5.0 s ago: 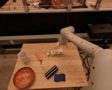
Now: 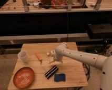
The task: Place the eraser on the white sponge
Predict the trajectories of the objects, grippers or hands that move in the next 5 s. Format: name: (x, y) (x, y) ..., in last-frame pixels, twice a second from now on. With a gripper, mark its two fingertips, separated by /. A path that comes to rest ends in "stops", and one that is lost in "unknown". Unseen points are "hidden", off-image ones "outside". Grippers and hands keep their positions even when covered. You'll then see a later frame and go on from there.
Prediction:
robot's right gripper: (60, 63)/(49, 64) (60, 64)/(49, 64) (60, 64)/(49, 65) (60, 65)/(49, 65) (59, 65)/(49, 65) (59, 65)/(48, 65) (59, 65)/(48, 65) (58, 65)/(48, 65) stops

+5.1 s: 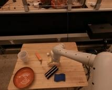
robot's right gripper: (58, 65)/(47, 65) (58, 65)/(47, 65) (58, 65)/(47, 65) (58, 65)/(47, 65) (58, 65)/(47, 65) (58, 65)/(47, 65) (58, 65)/(47, 65) (57, 65)/(47, 65) (57, 65)/(46, 64) (59, 70)/(48, 66) (57, 72)/(47, 68)

